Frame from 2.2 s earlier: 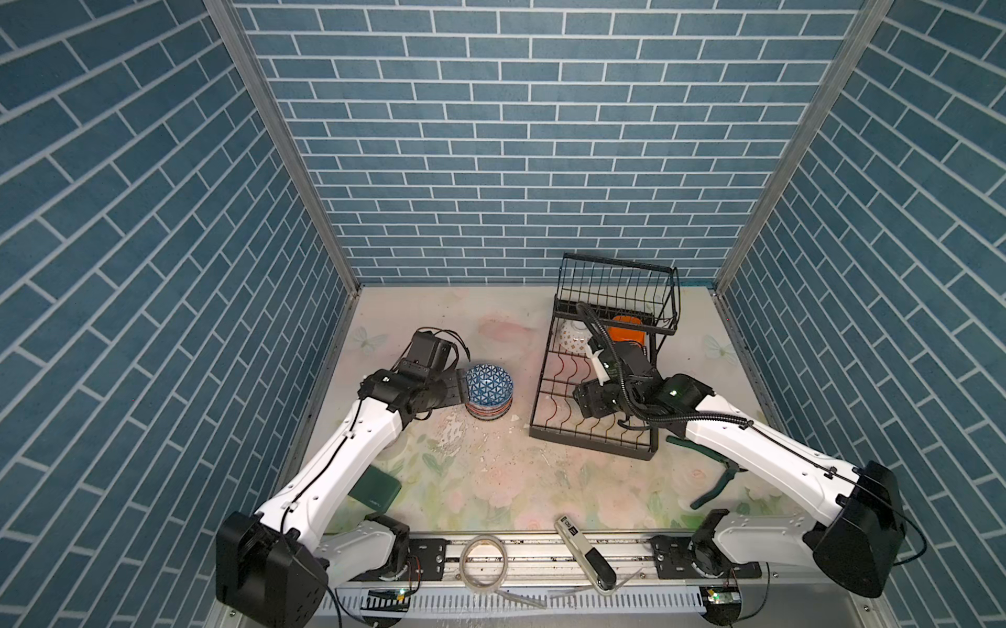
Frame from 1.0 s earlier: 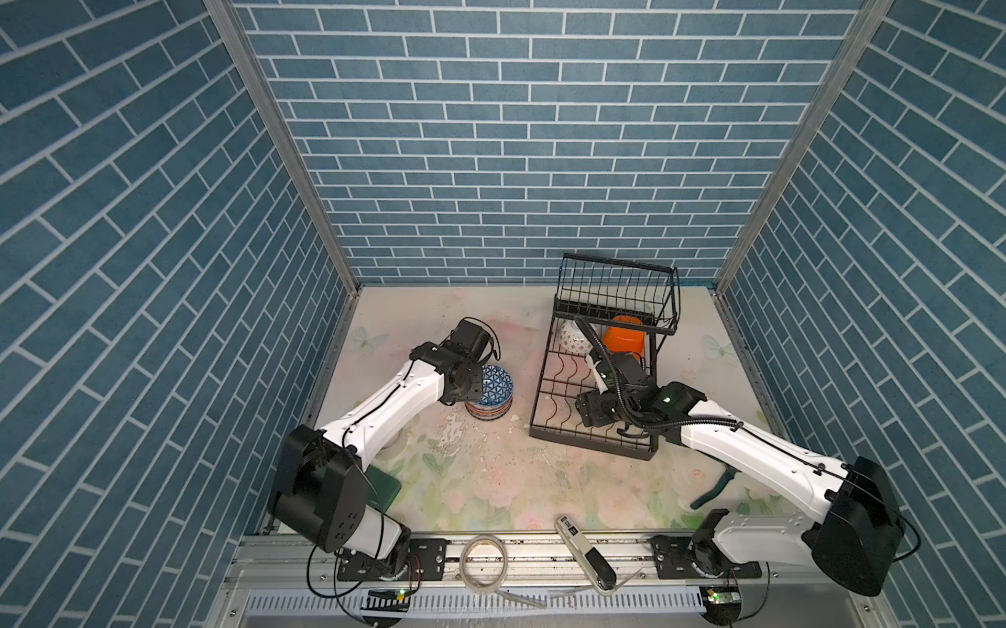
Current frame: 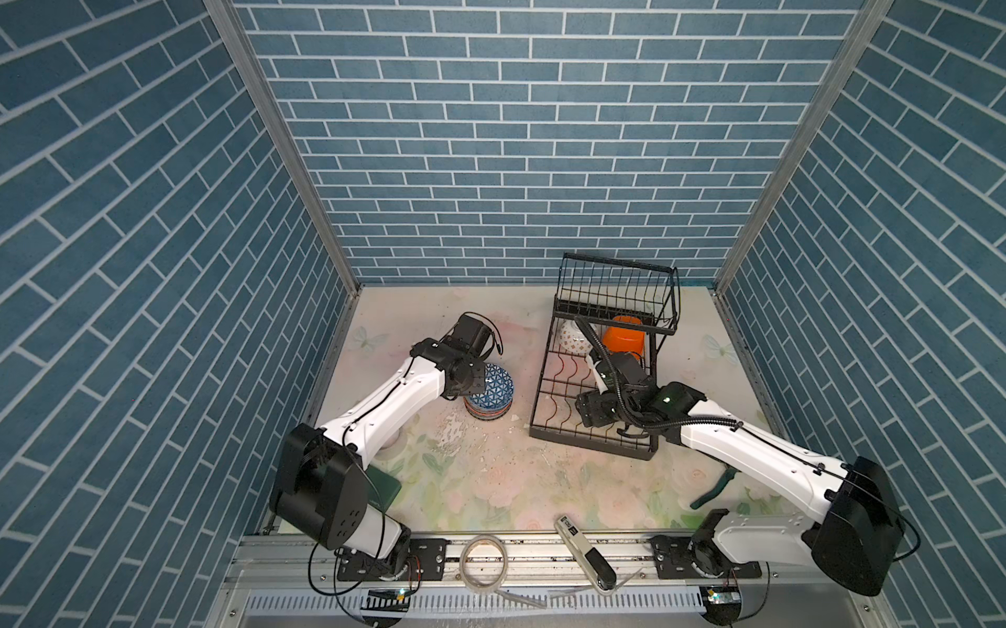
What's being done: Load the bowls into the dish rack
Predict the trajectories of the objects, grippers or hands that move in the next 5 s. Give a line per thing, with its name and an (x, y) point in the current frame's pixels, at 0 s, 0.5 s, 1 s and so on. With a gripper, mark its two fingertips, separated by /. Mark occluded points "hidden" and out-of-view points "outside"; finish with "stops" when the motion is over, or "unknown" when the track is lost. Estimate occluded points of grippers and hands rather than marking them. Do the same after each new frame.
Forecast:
blue patterned bowl: (490, 386) (491, 385) (495, 382) (508, 387) (525, 396) (536, 400) (540, 401) (544, 402) (550, 401) (573, 398) (602, 397)
robot's left gripper: (465, 385)/(468, 384) (467, 385)/(469, 385) (469, 380)/(471, 380) (480, 383)/(483, 383) (500, 388)/(503, 388) (509, 390)/(511, 390) (513, 390)/(515, 390) (516, 390)/(519, 391) (519, 390)/(524, 391) (516, 381)/(544, 388) (515, 390)/(544, 398)
robot's right gripper: (576, 405)/(606, 396) (577, 406)/(606, 397) (576, 406)/(606, 397) (570, 405)/(597, 396) (561, 396)/(583, 390) (554, 396)/(573, 392) (553, 398)/(566, 396) (555, 396)/(558, 395) (561, 396)/(563, 395) (589, 389)/(591, 389) (633, 389)/(636, 388)

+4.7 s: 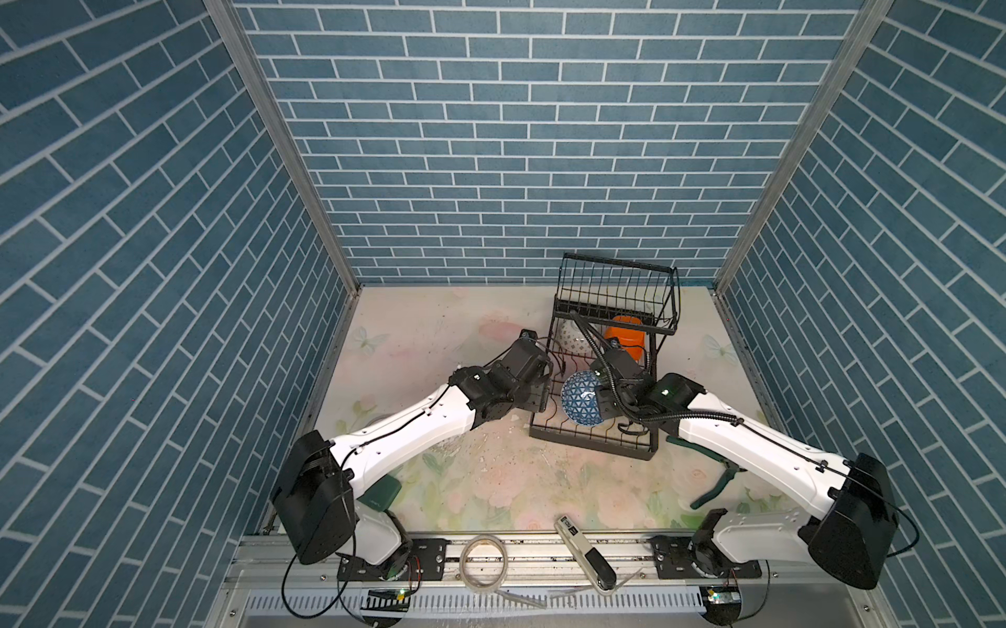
blue patterned bowl: (586, 397) (613, 397) (620, 389) (626, 381) (626, 370) (626, 364) stops
robot's left gripper: (516, 382)/(545, 389) (518, 394)/(546, 401) (526, 409)/(554, 416) (534, 418)/(562, 426) (547, 426)/(575, 436) (547, 425)/(576, 436) (547, 424)/(576, 436) (546, 424)/(575, 435) (538, 423)/(568, 435) (527, 420)/(558, 431) (525, 419)/(557, 430)
robot's right gripper: (610, 391)/(612, 390) (640, 388)/(643, 387) (644, 380)/(646, 379) (651, 373)/(654, 373) (653, 369)/(655, 369) (653, 372)/(655, 371) (657, 369)/(659, 368) (660, 368)/(662, 367) (656, 362)/(658, 362) (653, 358)/(654, 357) (645, 358)/(646, 357)

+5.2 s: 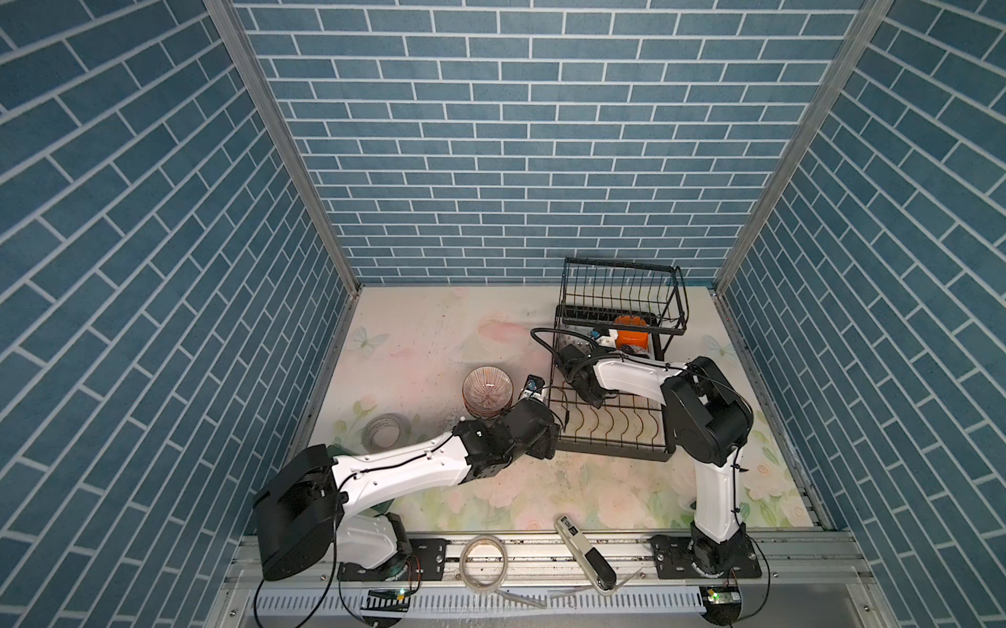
robot's left gripper: (525, 419)/(557, 430) (525, 419)/(557, 430) (524, 418)/(556, 430) (520, 417)/(552, 429) (512, 414)/(546, 424) (487, 407)/(525, 415) (462, 404)/(502, 408) (446, 403)/(484, 402) (454, 394)/(480, 394) (464, 394)/(476, 394) (466, 392)/(470, 392)
robot's right gripper: (644, 358)/(645, 358) (639, 360)/(643, 358) (631, 367)/(647, 359) (618, 367)/(650, 357) (608, 369)/(641, 357) (599, 376)/(630, 361) (582, 386)/(615, 371) (576, 397)/(607, 383) (577, 404)/(605, 391) (572, 407)/(599, 395) (570, 409)/(596, 397)

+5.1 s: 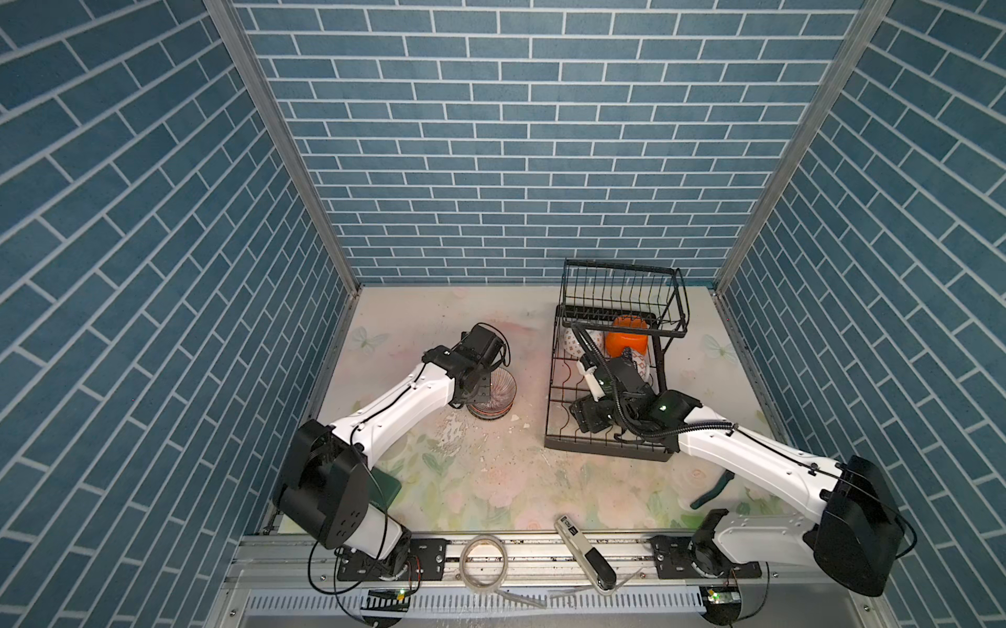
robot's right gripper: (570, 410)/(596, 398) (568, 412)/(593, 401) (567, 415)/(591, 404) (566, 415)/(591, 404) (566, 416)/(591, 405) (566, 415)/(590, 404) (548, 401)/(571, 389) (530, 391)/(550, 382) (511, 382)/(530, 375) (505, 381)/(522, 375) (506, 381)/(516, 377)

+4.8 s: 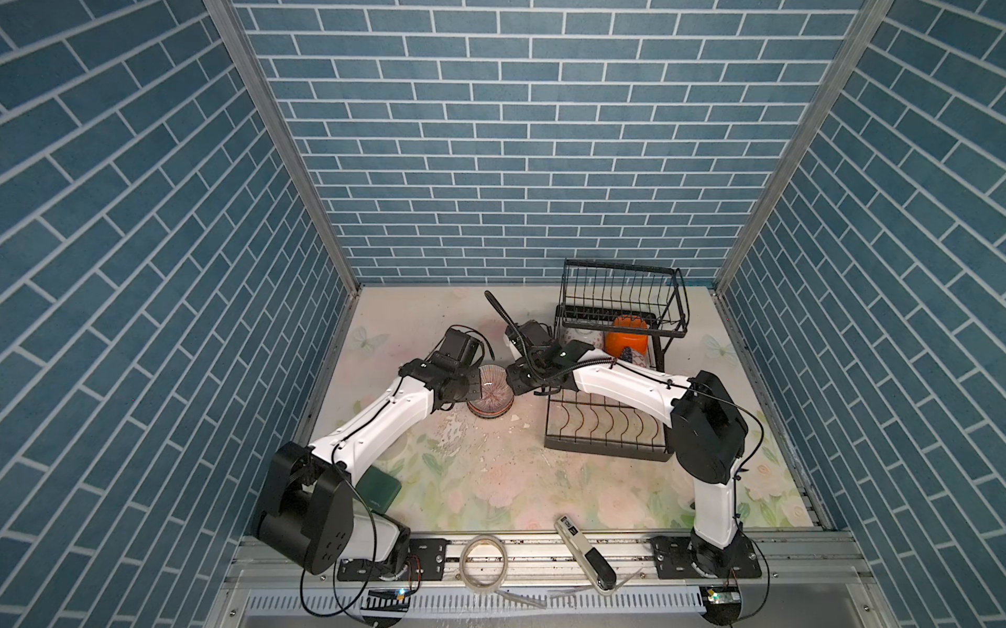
pink striped bowl: (489, 389) (489, 389) (490, 389) (492, 389) (492, 386) (494, 380) (509, 372) (553, 386) (575, 387) (583, 383) (587, 375)
robot's left gripper: (467, 387)/(468, 387) (467, 388)/(468, 387) (468, 389)/(469, 388) (459, 390)/(477, 389) (448, 386)/(478, 383) (441, 388)/(474, 384) (444, 383)/(483, 379) (468, 385)/(501, 380) stops
robot's right gripper: (506, 382)/(518, 377) (505, 381)/(512, 378) (507, 379)/(510, 378) (507, 378)/(509, 378) (509, 374)/(511, 373) (512, 366)/(514, 365) (529, 359)/(531, 358) (573, 373)/(575, 371) (602, 368)/(604, 367) (607, 367)/(609, 366) (613, 363)/(614, 362)

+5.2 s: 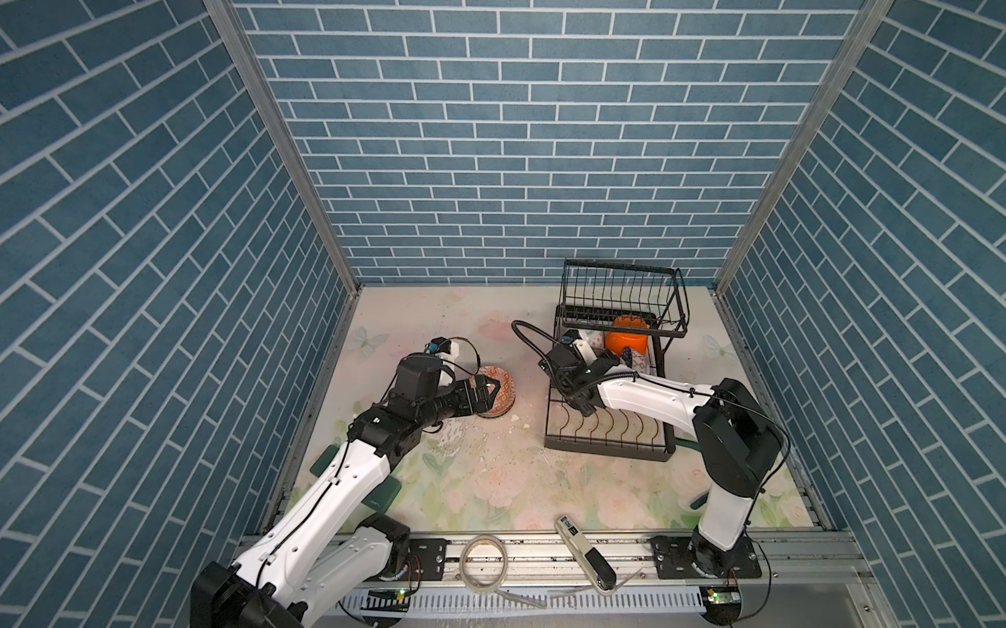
robot's left gripper: (465, 390)/(499, 384) (464, 390)/(498, 385) (463, 391)/(498, 386) (463, 391)/(498, 386) (463, 392)/(497, 387) (463, 393)/(497, 388) (463, 394)/(498, 389) (464, 394)/(498, 389) (461, 395)/(497, 390) (451, 405)/(489, 399) (445, 398)/(481, 393)
robot's right gripper: (615, 358)/(617, 357) (614, 353)/(615, 352) (617, 351)/(618, 350) (614, 350)/(615, 349) (610, 350)/(611, 349) (607, 349)/(608, 348) (596, 351)/(601, 346) (590, 356)/(601, 346) (580, 365)/(601, 351) (559, 379)/(582, 365) (534, 410)/(553, 394)

